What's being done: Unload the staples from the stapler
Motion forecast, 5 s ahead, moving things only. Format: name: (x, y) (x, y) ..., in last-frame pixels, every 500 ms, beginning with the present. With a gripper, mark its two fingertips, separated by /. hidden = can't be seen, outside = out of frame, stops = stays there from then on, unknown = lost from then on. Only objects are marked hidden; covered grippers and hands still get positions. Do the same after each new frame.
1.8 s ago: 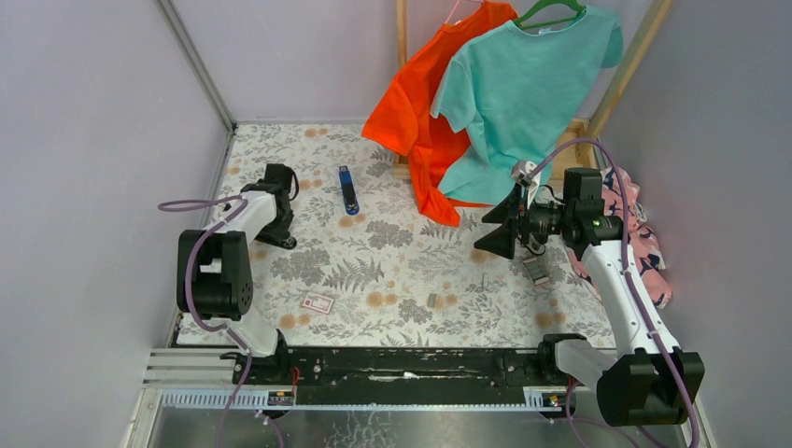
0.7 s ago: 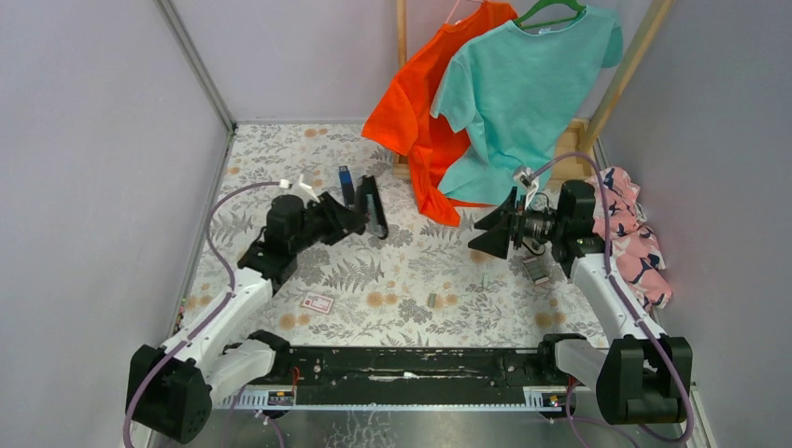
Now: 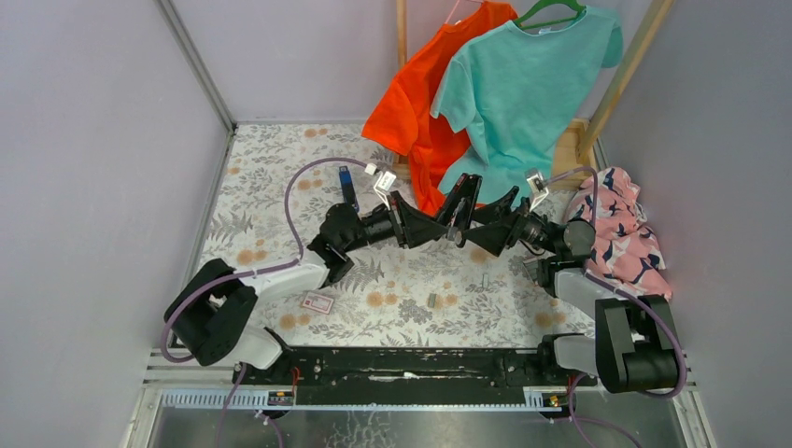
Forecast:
black stapler: (460, 209) (469, 215) (462, 225) (455, 235) (447, 238) (453, 240) (455, 242) (443, 243) (430, 239) (416, 238) (402, 238)
robot's left gripper: (445, 222)/(448, 225) (452, 228)/(452, 233) (433, 230)/(435, 240) (419, 250)/(421, 261) (428, 250)/(430, 260) (435, 248)/(437, 256) (439, 251)/(440, 259) (427, 254)/(429, 262) (416, 253)/(419, 260) (399, 251)/(404, 257) (389, 254)/(395, 260)
robot's right gripper: (463, 231)/(466, 213) (458, 238)/(458, 223) (462, 235)/(463, 221) (481, 252)/(483, 237) (473, 255)/(474, 241) (465, 250)/(466, 238) (467, 259)/(466, 233) stops

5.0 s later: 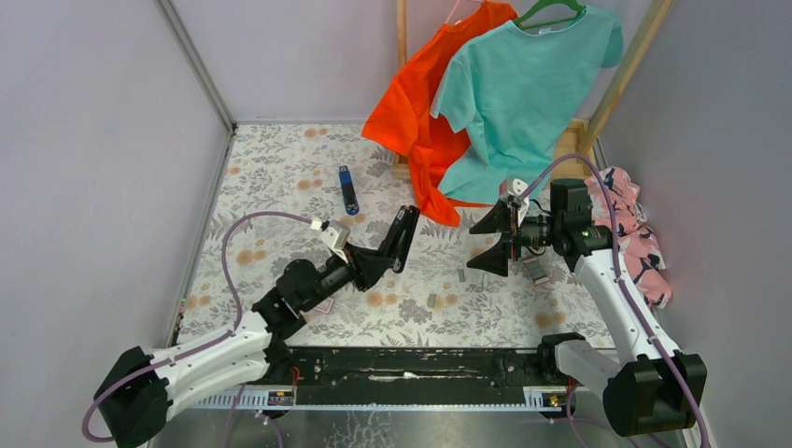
black stapler: (401, 238) (380, 227) (341, 215) (323, 214) (315, 223) (312, 224) (314, 223) (317, 223) (318, 218) (319, 213) (321, 208)
robot's left gripper: (388, 254)/(395, 260) (370, 243)/(378, 246) (335, 232)/(344, 232) (318, 229)/(327, 228) (312, 235)/(321, 233) (310, 235)/(319, 232) (313, 236)/(321, 232) (313, 230)/(321, 226) (314, 224)/(322, 220) (317, 221)/(325, 217) (319, 211)/(327, 207)

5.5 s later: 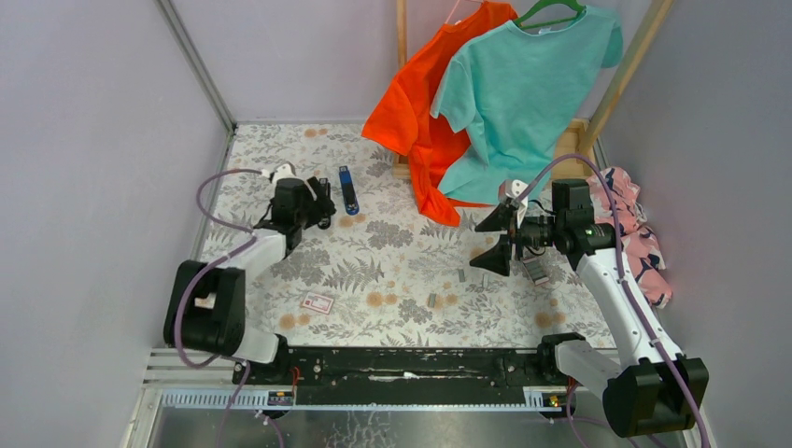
robot's left gripper: (308, 214)/(331, 202) (313, 209)/(337, 203) (332, 213)/(346, 209) (375, 219)/(380, 230) (388, 230)/(398, 252) (393, 239)/(403, 254) stops
robot's right gripper: (470, 261)/(475, 229) (480, 251)/(488, 221) (481, 250)/(490, 220) (483, 248)/(493, 218) (487, 242)/(500, 213) (484, 242)/(500, 219) (483, 228)/(503, 208) (479, 236)/(499, 215) (478, 238)/(497, 215) (476, 242)/(492, 216) (474, 241)/(488, 212)

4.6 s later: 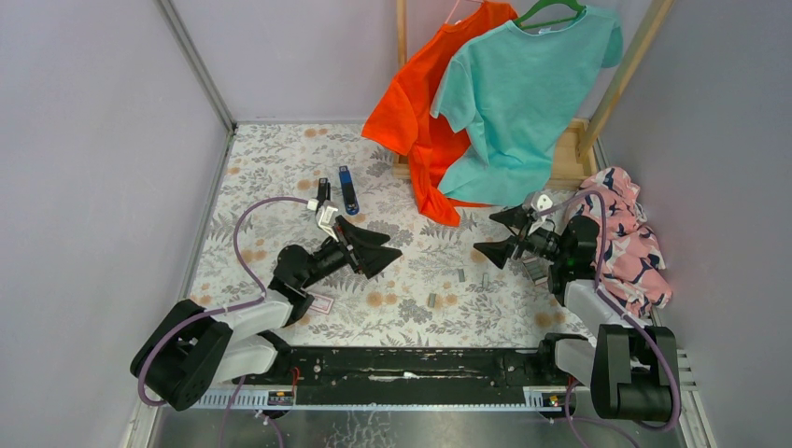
robot's left gripper: (391, 236)/(402, 249) (391, 236)/(402, 249) (394, 236)/(402, 253) (393, 238)/(400, 256) (393, 238)/(399, 256) (390, 237)/(397, 256) (389, 236)/(397, 255) (387, 237)/(395, 256) (386, 238)/(394, 257) (376, 231)/(389, 242) (377, 235)/(390, 241)
robot's right gripper: (475, 243)/(490, 216) (474, 243)/(486, 214) (474, 255)/(477, 225) (477, 268)/(474, 234) (479, 270)/(476, 235) (486, 264)/(487, 229) (483, 242)/(495, 212) (481, 244)/(490, 214) (486, 239)/(500, 211) (501, 244)/(523, 223) (519, 262)/(544, 244)

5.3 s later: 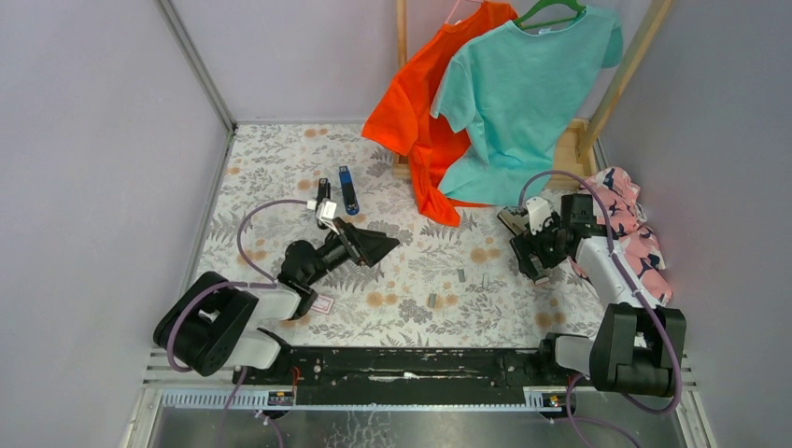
robot's right gripper: (521, 269)/(546, 252) (522, 273)/(545, 258) (523, 277)/(542, 266) (527, 275)/(544, 265) (523, 273)/(538, 263) (515, 273)/(528, 262) (514, 276)/(528, 263) (518, 279)/(531, 265) (521, 282)/(533, 267) (521, 282)/(532, 267) (516, 282)/(526, 267)

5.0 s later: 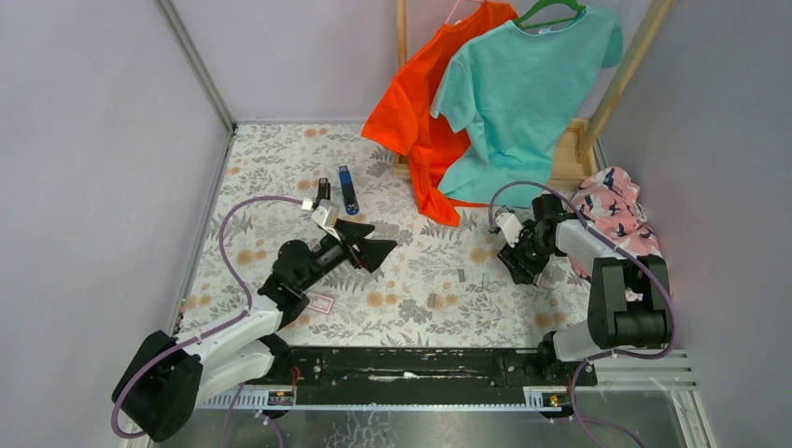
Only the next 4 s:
small tray of staples: (528, 276) (529, 276) (529, 275) (524, 273) (495, 261) (465, 249) stops
robot's left gripper: (377, 227)/(397, 241) (376, 226)/(396, 241) (374, 227)/(395, 241) (373, 227)/(394, 241) (372, 229)/(393, 242) (362, 229)/(384, 243) (365, 235)/(384, 248) (401, 260)/(420, 271) (418, 285)/(440, 292)
robot's right gripper: (515, 281)/(525, 267) (514, 281)/(525, 263) (520, 284)/(530, 267) (520, 279)/(525, 267) (498, 261)/(502, 250) (466, 251)/(467, 238) (452, 249)/(453, 226) (462, 239)/(472, 215) (471, 226)/(485, 207)

